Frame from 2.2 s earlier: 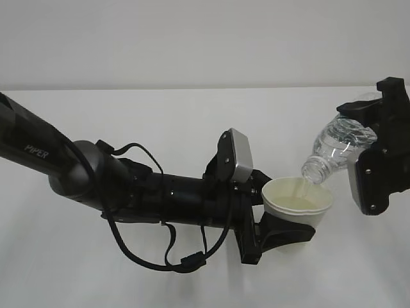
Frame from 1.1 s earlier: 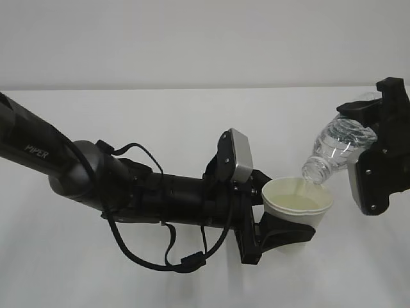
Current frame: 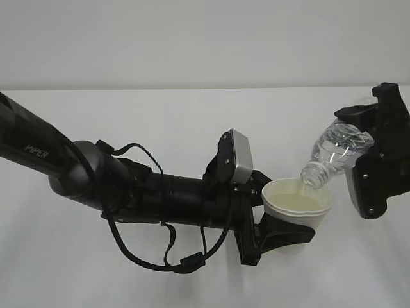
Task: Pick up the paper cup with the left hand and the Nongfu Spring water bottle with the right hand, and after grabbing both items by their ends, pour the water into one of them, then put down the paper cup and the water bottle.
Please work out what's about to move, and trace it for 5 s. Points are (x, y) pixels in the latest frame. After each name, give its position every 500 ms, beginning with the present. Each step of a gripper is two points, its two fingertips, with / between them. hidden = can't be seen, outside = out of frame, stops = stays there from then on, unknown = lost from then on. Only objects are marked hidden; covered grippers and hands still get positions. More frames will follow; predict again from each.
white paper cup: (295, 213) (295, 213) (296, 213) (296, 213) (296, 213) (296, 214) (296, 212) (294, 203) (291, 198) (287, 186) (276, 177)
clear water bottle with green label: (347, 139) (347, 137) (347, 136) (347, 136) (348, 136) (348, 135) (351, 130) (356, 131) (367, 122) (386, 109) (392, 100)
robot's left gripper: (305, 207)/(316, 236) (305, 207)/(316, 236) (305, 207)/(316, 236) (305, 207)/(316, 236) (305, 207)/(316, 236) (305, 207)/(316, 236) (305, 207)/(316, 236) (302, 196)/(315, 223) (299, 194)/(313, 220) (295, 178)/(310, 203) (279, 167)/(294, 190)
robot's right gripper: (345, 137)/(340, 114) (345, 134)/(340, 111) (345, 134)/(341, 110) (345, 133)/(340, 110) (345, 133)/(340, 110) (345, 132)/(341, 110) (345, 126)/(345, 103) (343, 131)/(350, 107) (347, 128)/(361, 106) (360, 113)/(383, 95) (373, 103)/(399, 95)

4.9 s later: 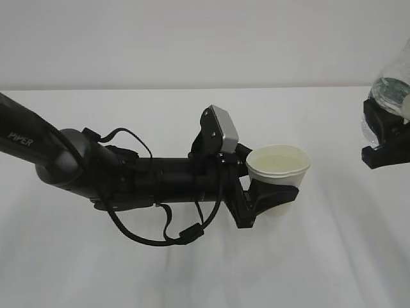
white paper cup: (277, 178) (272, 173) (272, 174) (271, 173) stops
clear water bottle with green label: (393, 98) (385, 107) (366, 119) (351, 118) (346, 111) (340, 115) (337, 124) (336, 126) (334, 128) stops
robot's left gripper: (283, 170)/(298, 193) (278, 165)/(292, 189) (278, 165)/(292, 189) (278, 165)/(291, 189) (275, 162)/(288, 187) stops
robot's right gripper: (370, 107)/(395, 97) (361, 119)/(385, 116) (337, 133)/(358, 132) (328, 125)/(347, 124) (323, 123)/(342, 122) (320, 131)/(338, 130) (318, 137)/(336, 137) (318, 142)/(335, 141) (311, 143)/(339, 141) (307, 143)/(337, 140) (308, 140)/(337, 138)

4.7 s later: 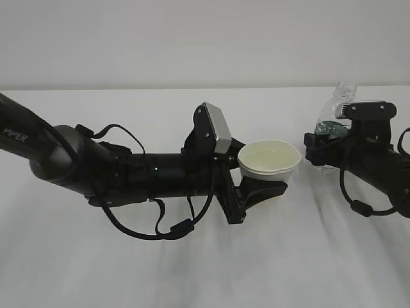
white paper cup: (268, 172) (268, 172) (268, 173) (262, 168) (225, 137) (170, 115) (123, 112) (112, 121) (107, 132) (105, 142) (105, 143)
robot's left gripper: (274, 163)/(287, 188) (274, 163)/(287, 188) (273, 164)/(286, 188) (266, 160)/(280, 182) (228, 128)/(243, 144) (170, 105)/(186, 117) (125, 106)/(142, 116) (112, 115)/(129, 123) (109, 122)/(127, 130) (106, 139)/(124, 146) (107, 137)/(124, 144)
robot's right gripper: (307, 141)/(337, 139) (310, 142)/(340, 140) (324, 167)/(356, 167) (351, 157)/(388, 157) (372, 157)/outside (370, 159)/(408, 160) (370, 159)/(408, 160) (366, 161)/(404, 161) stops

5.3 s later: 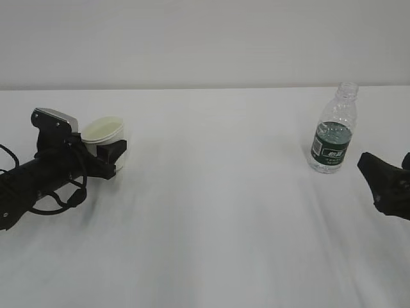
robot's left gripper: (106, 137)/(125, 144) (104, 136)/(127, 145) (102, 137)/(129, 147) (96, 141)/(123, 150) (85, 144)/(113, 153) (67, 132)/(98, 140) (28, 136)/(62, 142) outside/(13, 115) outside outside outside
robot's right gripper: (363, 161)/(401, 161) (363, 161)/(401, 161) (363, 161)/(401, 161) (362, 162)/(399, 161) (365, 148)/(402, 146) (387, 135)/outside outside outside outside stops

